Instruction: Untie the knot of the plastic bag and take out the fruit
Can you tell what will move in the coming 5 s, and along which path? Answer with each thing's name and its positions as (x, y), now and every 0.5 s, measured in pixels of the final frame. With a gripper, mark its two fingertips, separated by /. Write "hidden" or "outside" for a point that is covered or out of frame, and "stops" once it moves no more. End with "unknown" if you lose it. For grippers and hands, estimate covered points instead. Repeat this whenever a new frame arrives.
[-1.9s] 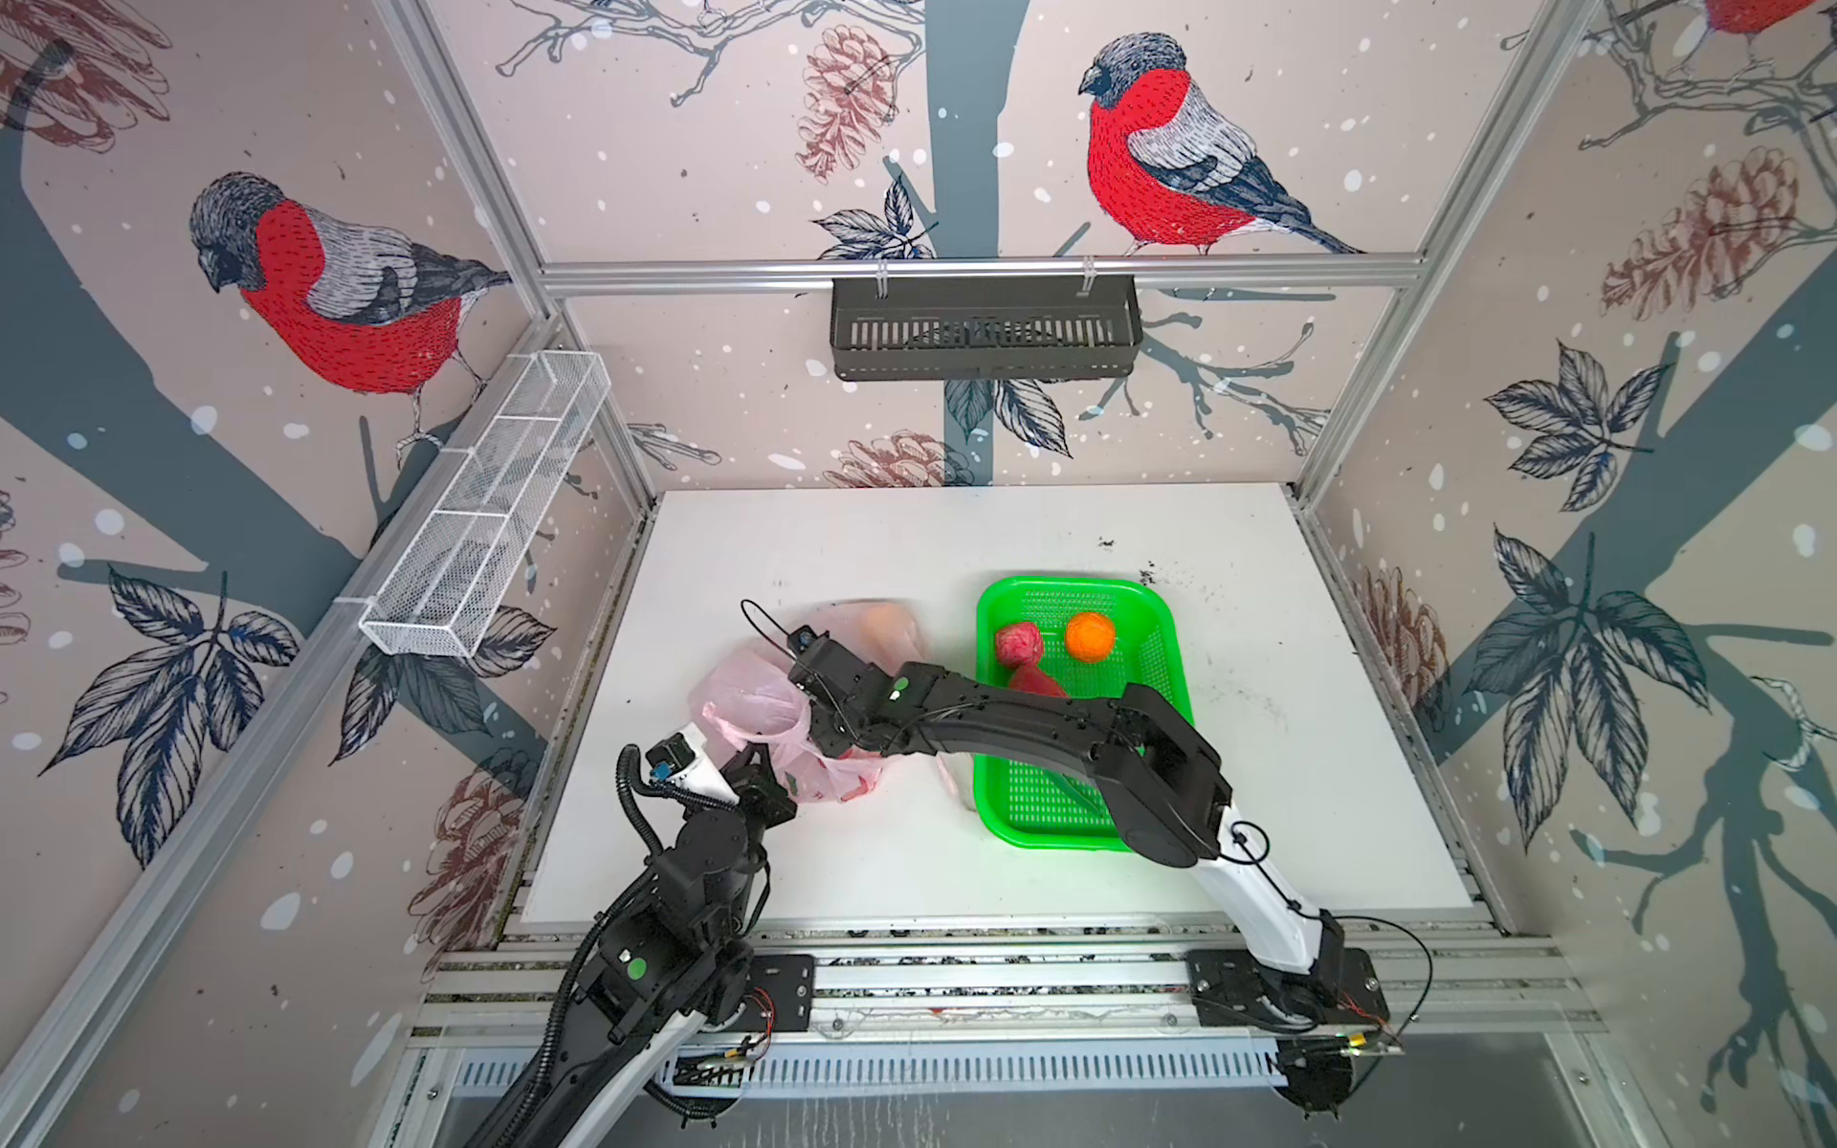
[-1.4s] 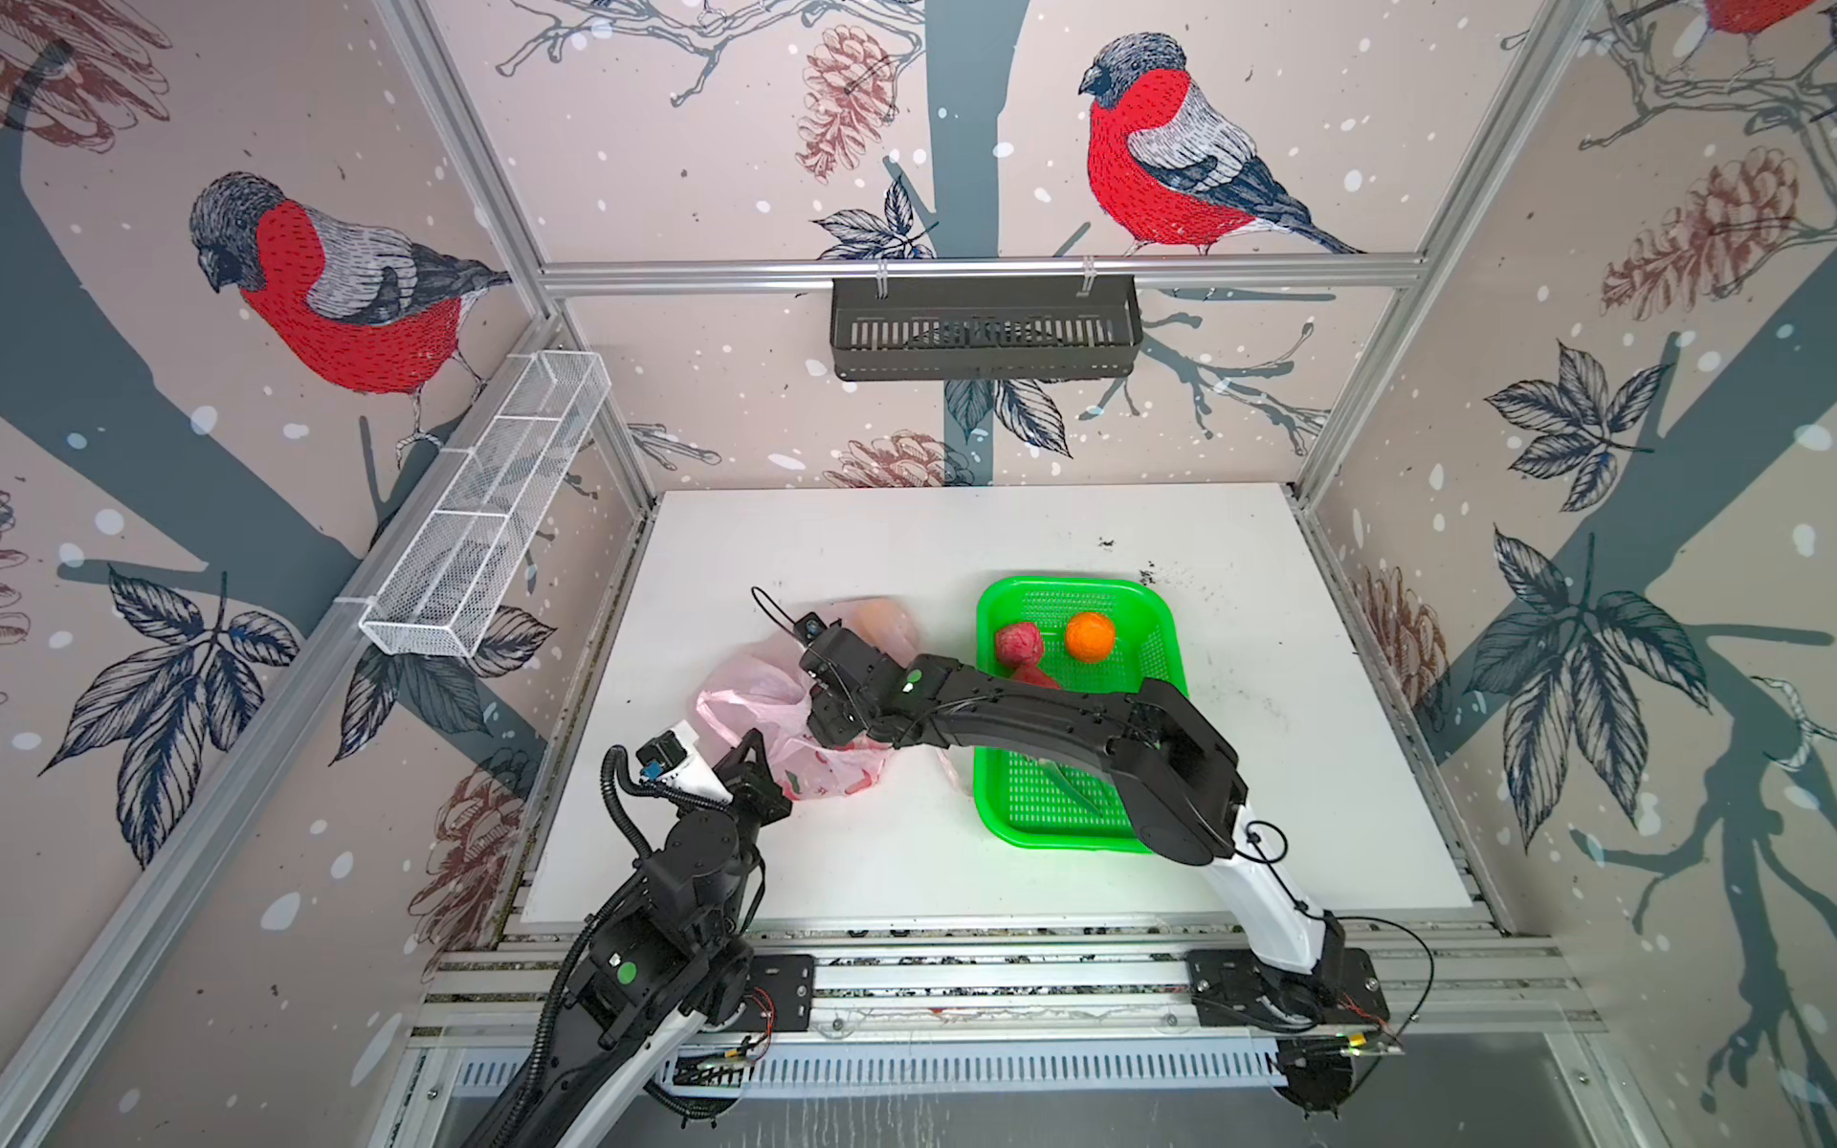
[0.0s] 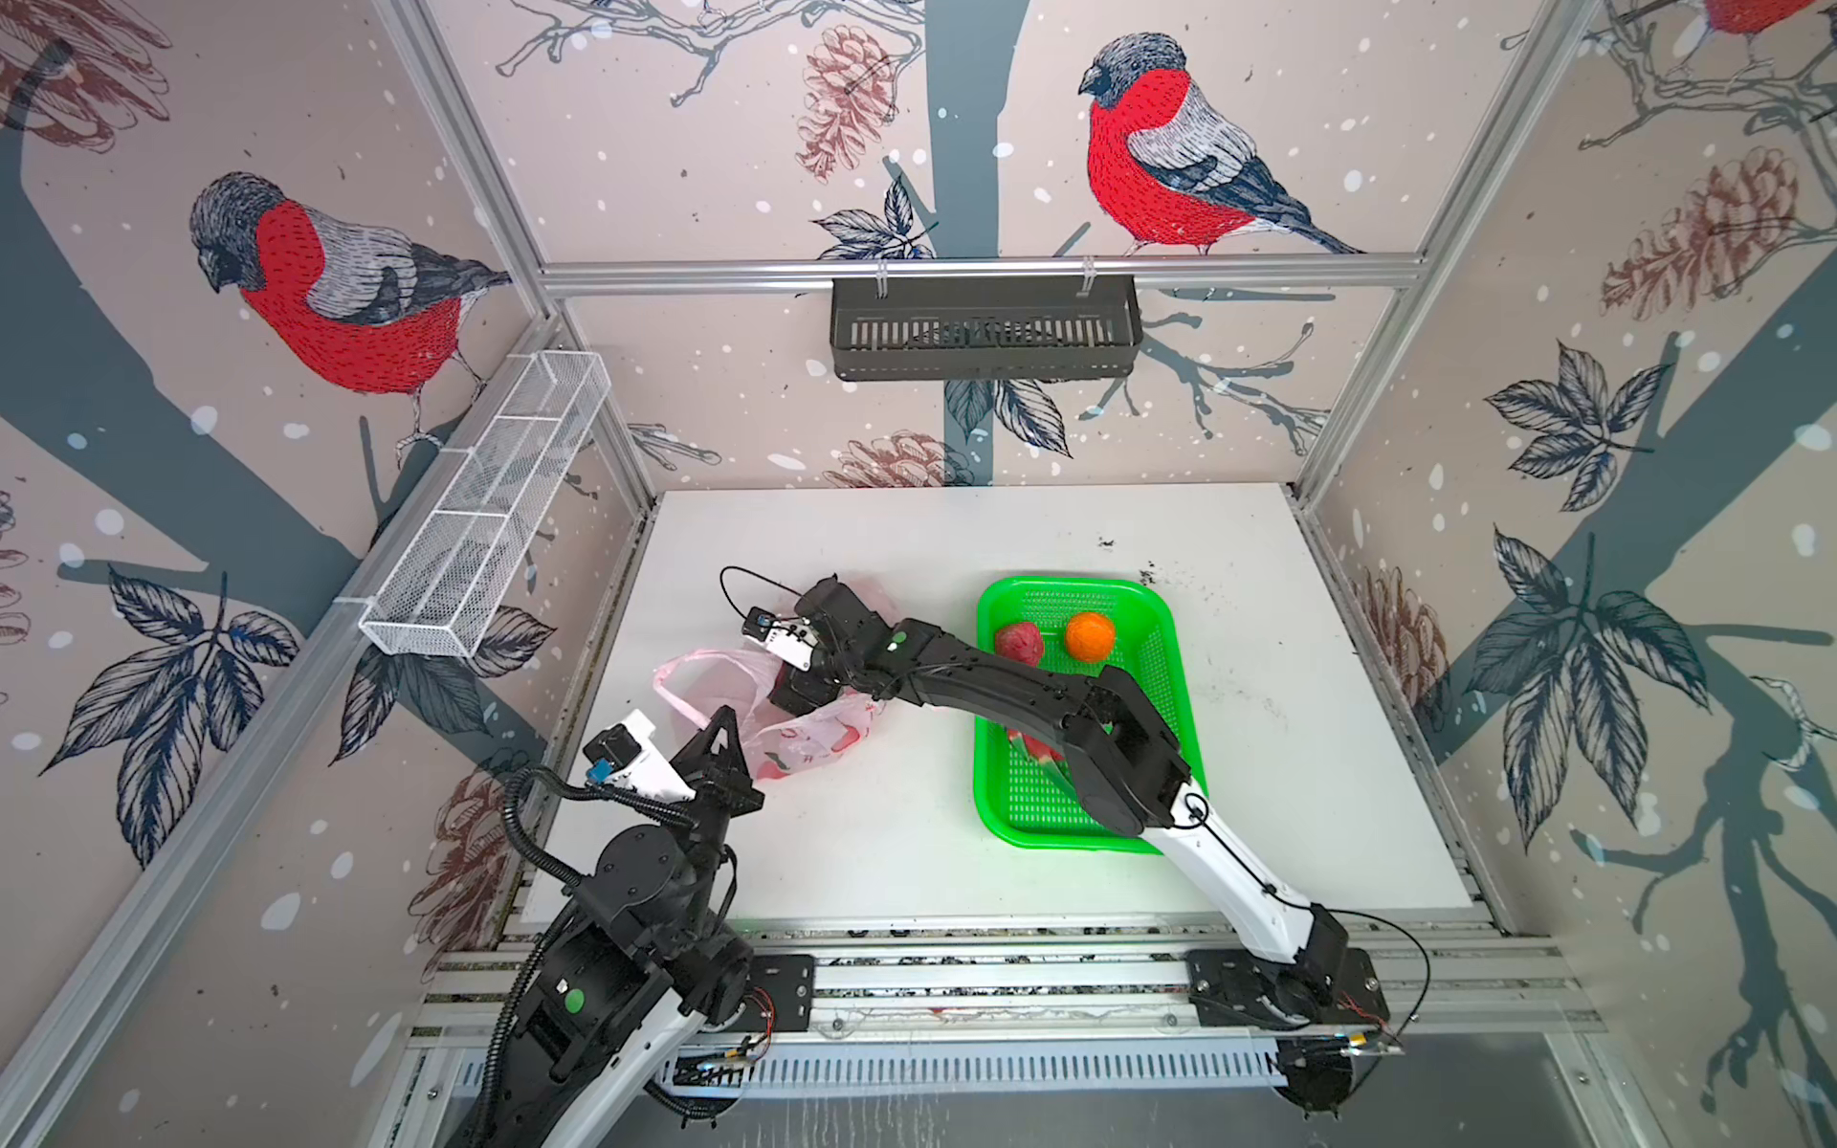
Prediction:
pink plastic bag: (792, 689) (794, 693) (807, 709) stops
dark red dragon fruit: hidden hidden hidden hidden hidden (836, 671) (833, 681) (821, 684) (821, 666) (801, 634) (755, 631)
robot's left gripper: (728, 709)/(730, 709) (732, 711)/(734, 710) (741, 724)/(743, 723) (741, 731)/(743, 730) (714, 725)/(716, 724) (680, 731)/(682, 730) (675, 724)/(677, 722) (693, 714)/(695, 713) stops
robot's right gripper: (770, 698)/(798, 636) (773, 691)/(793, 644) (778, 715)/(795, 678) (793, 712)/(822, 678) (804, 670)/(838, 640) (830, 669)/(865, 638) (823, 695)/(853, 657) (807, 704)/(837, 662) (811, 680)/(840, 637) (786, 651)/(816, 607) (737, 647)/(768, 604)

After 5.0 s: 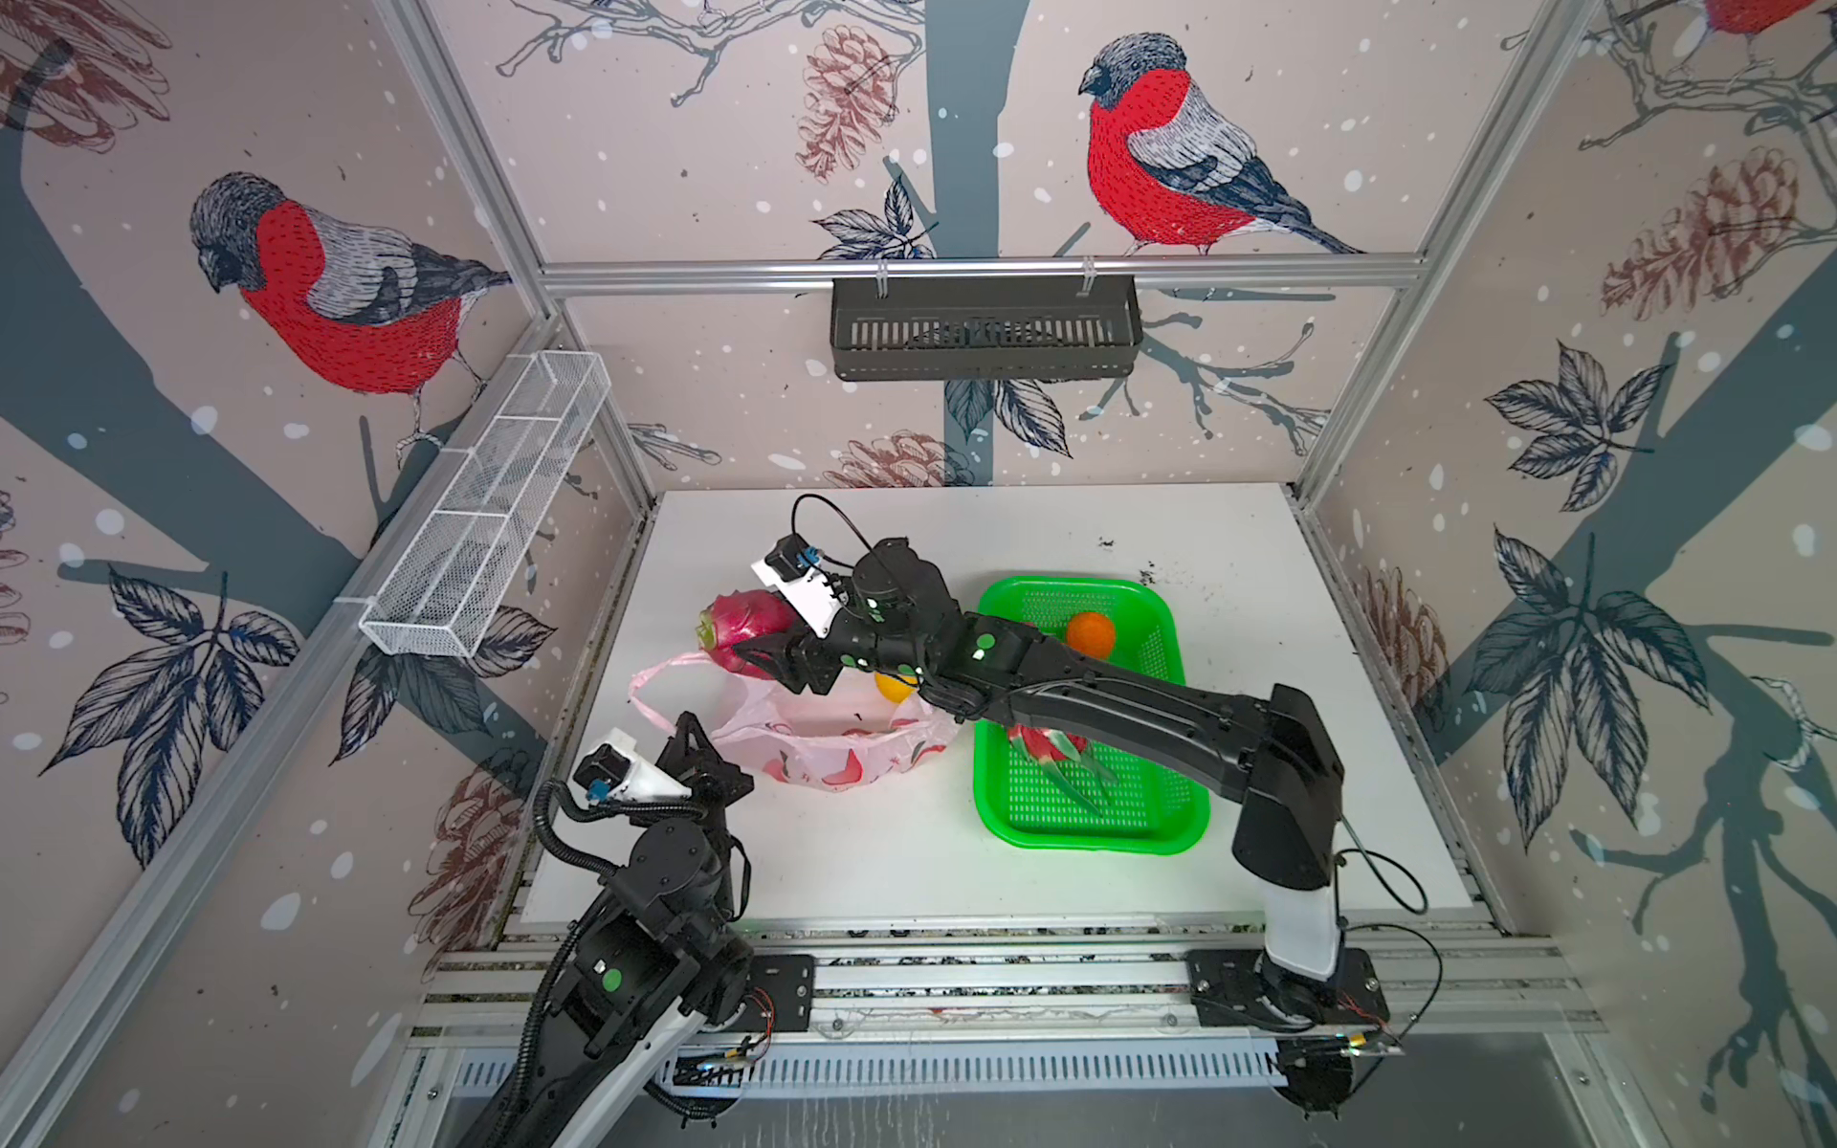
dark red dragon fruit: (755, 631) (711, 587) (739, 551) (889, 564) (1039, 577) (1082, 629) (1095, 669) (1103, 698) stops
robot's right gripper: (737, 647)/(768, 604) (688, 594)/(722, 552) (704, 549)/(744, 510) (872, 537)/(919, 513) (1021, 571)/(1070, 572) (1072, 611)/(1117, 625) (1084, 643)/(1127, 661) (1093, 669)/(1135, 688) (1094, 686)/(1136, 705) stops

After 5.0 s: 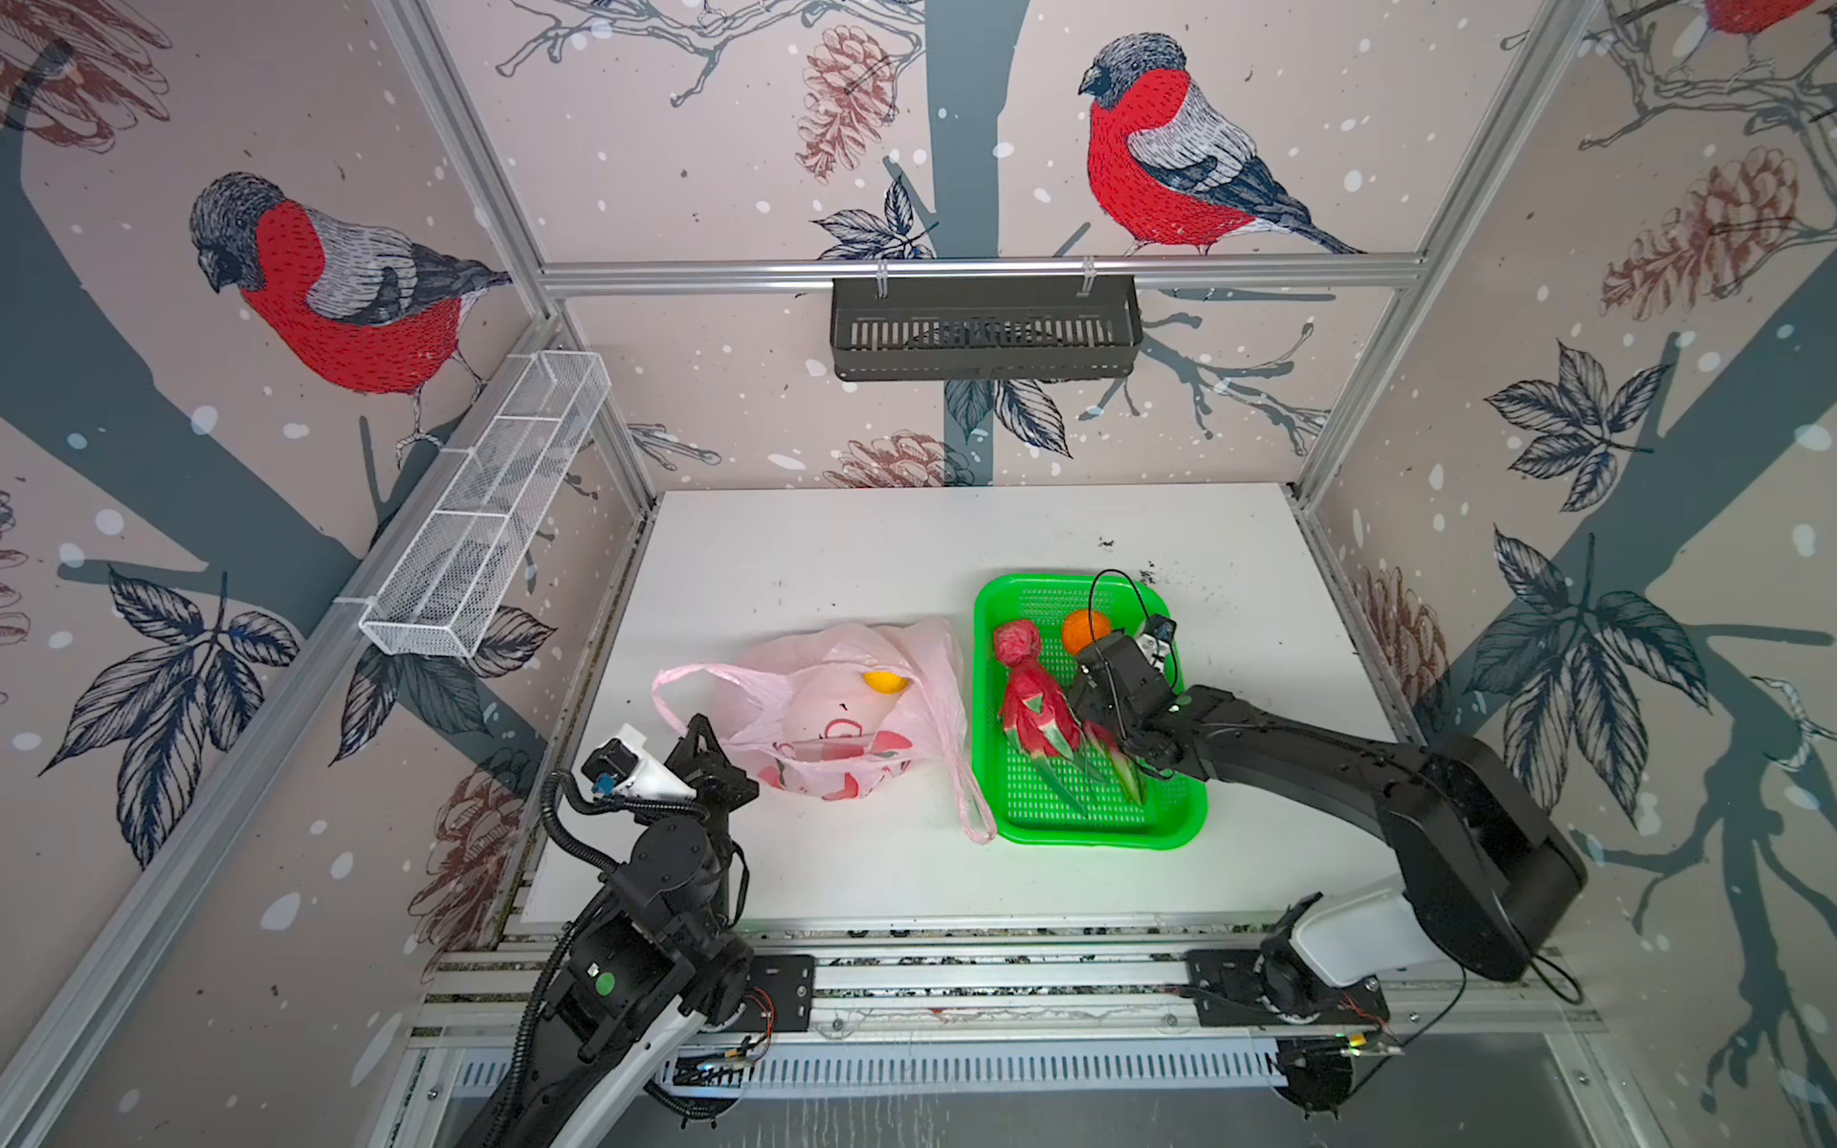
dark red dragon fruit: (1102, 712) (1101, 711) (1100, 709) (1099, 709) (1098, 707) (1097, 706) (1099, 708) (1099, 716) (1090, 720) (1076, 709) (1062, 693)
robot's right gripper: (1084, 680)/(1135, 703) (1079, 678)/(1138, 704) (1077, 674)/(1140, 699) (1080, 681)/(1143, 706) (1077, 674)/(1143, 701) (1077, 659)/(1143, 686) (1075, 673)/(1141, 698) (1072, 682)/(1138, 708) (1058, 694)/(1124, 719) (1053, 680)/(1117, 706) (1036, 670)/(1100, 691)

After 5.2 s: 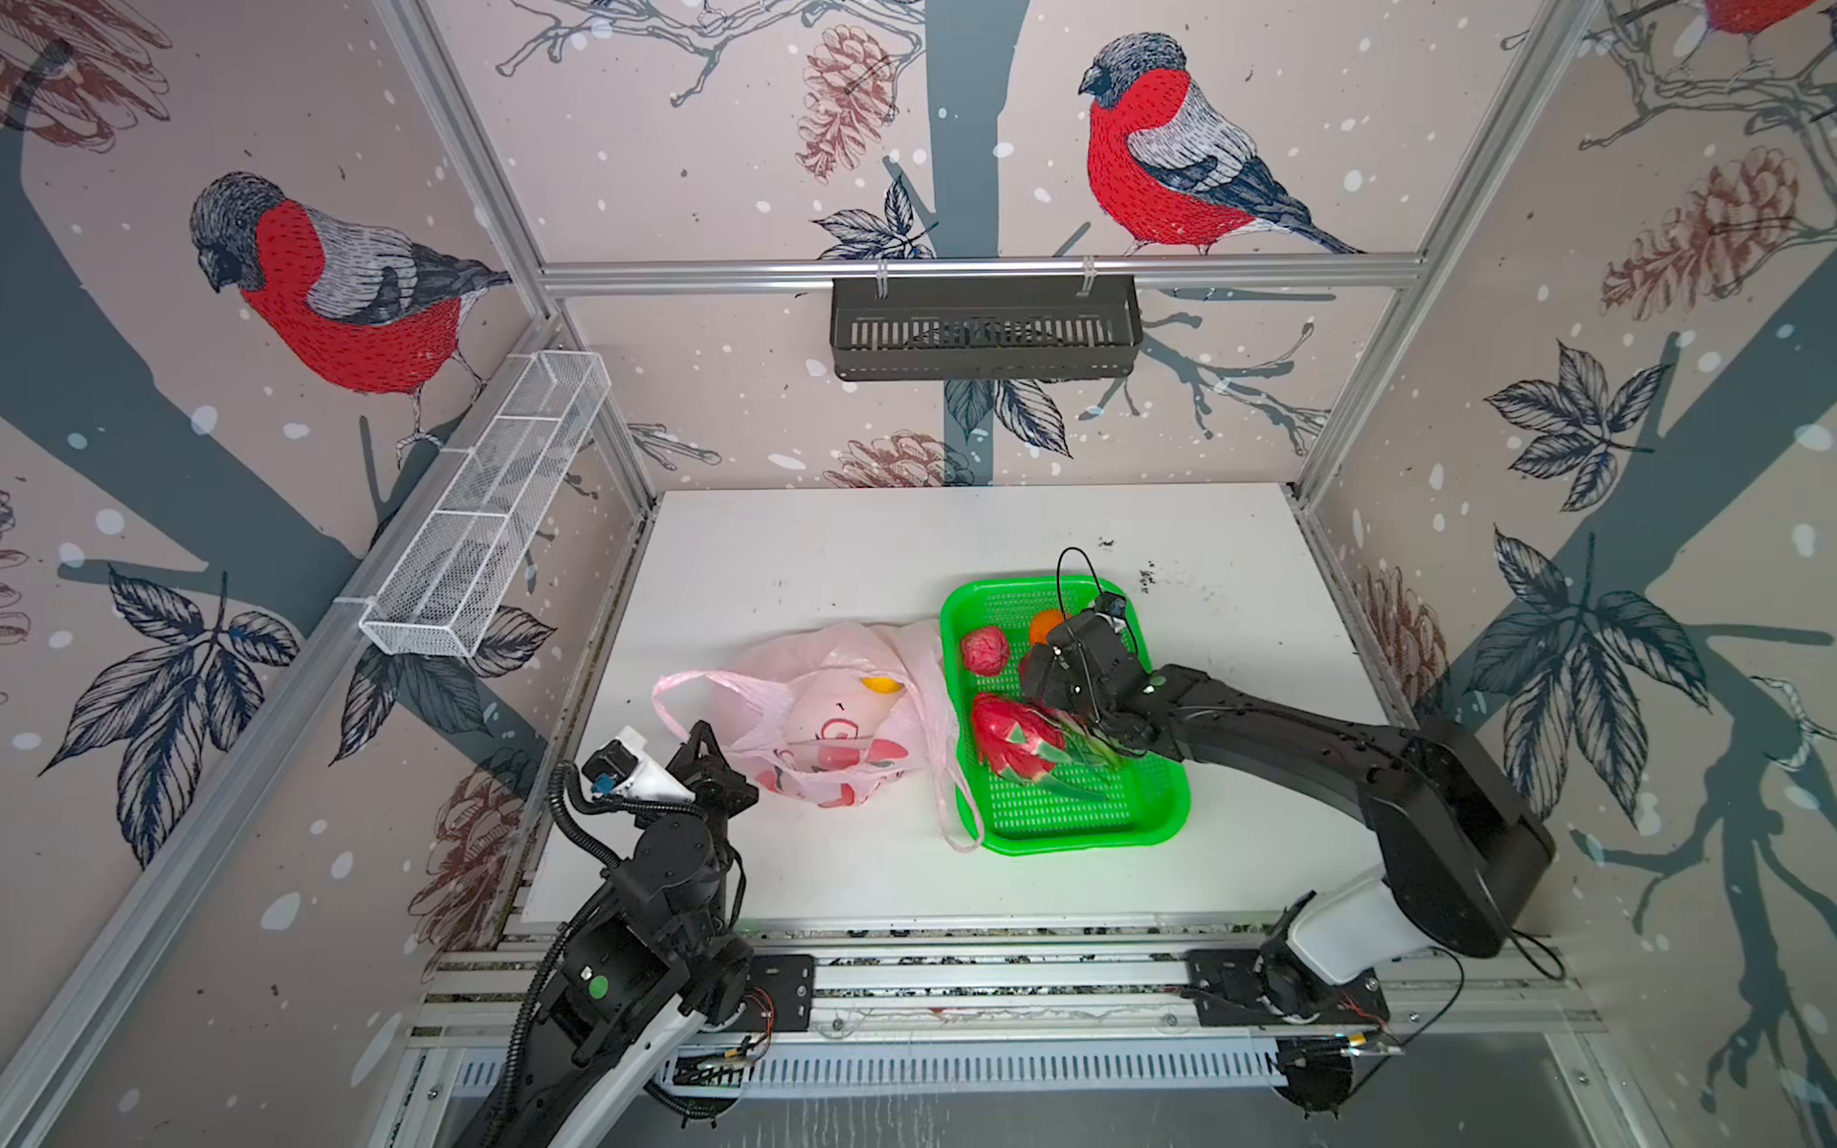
yellow fruit: (881, 680) (881, 680) (881, 680) (881, 680) (861, 696) (837, 715) (819, 717) (806, 705) (806, 715) (809, 732) hidden
robot's right gripper: (1032, 665)/(1097, 684) (1008, 662)/(1079, 669) (892, 671)/(956, 648) (885, 698)/(941, 671) (909, 661)/(916, 658) (871, 654)/(873, 653) (886, 655)/(894, 650) (872, 672)/(917, 643) (835, 711)/(871, 680) (806, 733)/(845, 701) (779, 734)/(824, 698)

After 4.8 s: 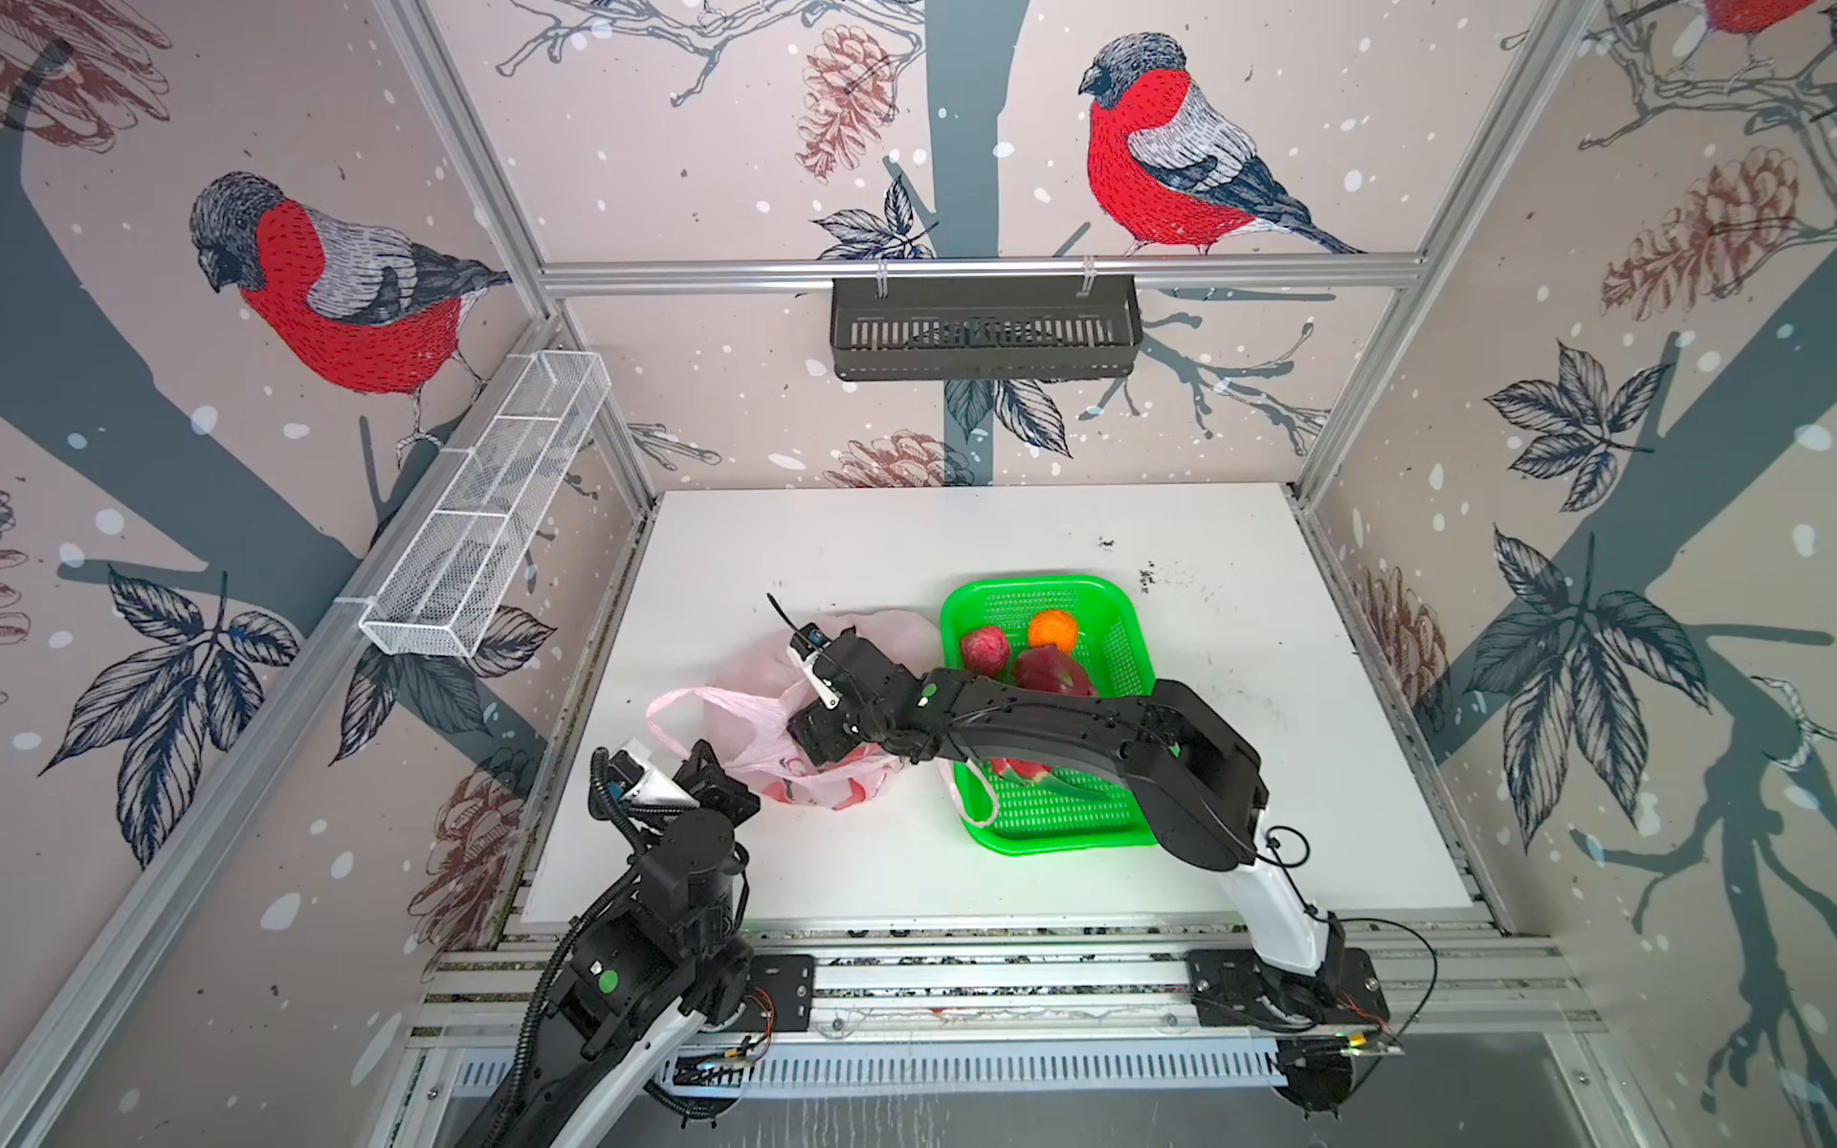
robot's left gripper: (703, 744)/(705, 743) (696, 743)/(698, 741) (708, 744)/(710, 742) (728, 736)/(730, 734) (751, 726)/(752, 725) (755, 726)/(757, 726) (694, 743)/(696, 741) (692, 736)/(694, 734) (743, 722)/(745, 721) (775, 716)/(777, 715) (802, 720)/(804, 720)
robot's right gripper: (790, 730)/(834, 697) (764, 747)/(813, 704) (762, 738)/(812, 701) (759, 726)/(809, 693) (754, 721)/(805, 690) (760, 702)/(799, 683) (783, 704)/(816, 687) (772, 701)/(825, 677) (762, 691)/(819, 675) (755, 677)/(811, 666) (753, 668)/(807, 662)

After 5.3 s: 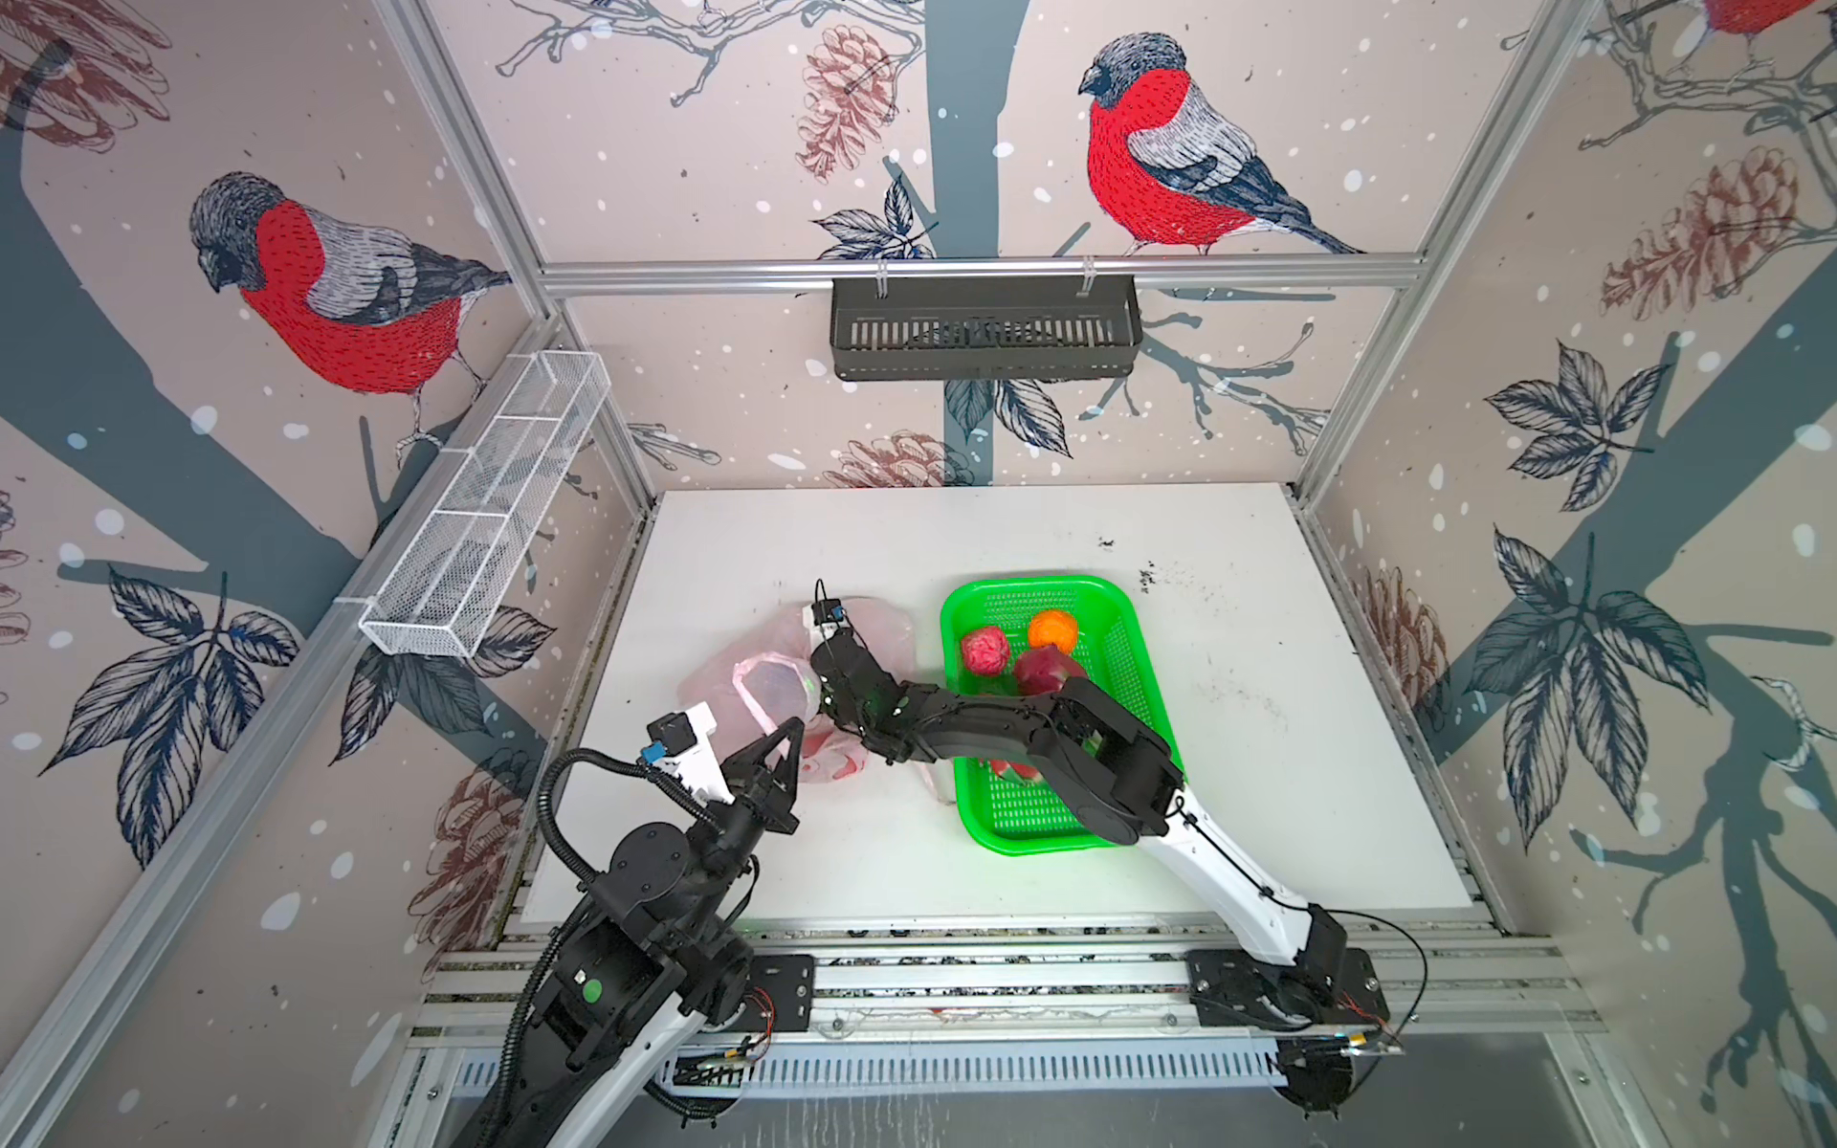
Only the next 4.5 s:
yellow fruit: hidden hidden hidden hidden hidden hidden (855, 713) (918, 680) hidden hidden
robot's left gripper: (798, 721)/(800, 721) (794, 722)/(796, 722) (784, 722)/(786, 722) (743, 736)/(745, 735) (721, 736)/(723, 735) (713, 728)/(715, 726) (711, 719)/(714, 717) (716, 718)/(718, 717) (718, 715)/(721, 713) (737, 709)/(739, 708)
robot's right gripper: (751, 675)/(807, 667) (743, 704)/(797, 687) (768, 696)/(798, 687) (792, 698)/(819, 690) (798, 710)/(828, 698) (807, 726)/(838, 709) (831, 761)/(863, 739) (932, 685)/(968, 671) (1018, 626)/(1054, 624) (1042, 629)/(1076, 629)

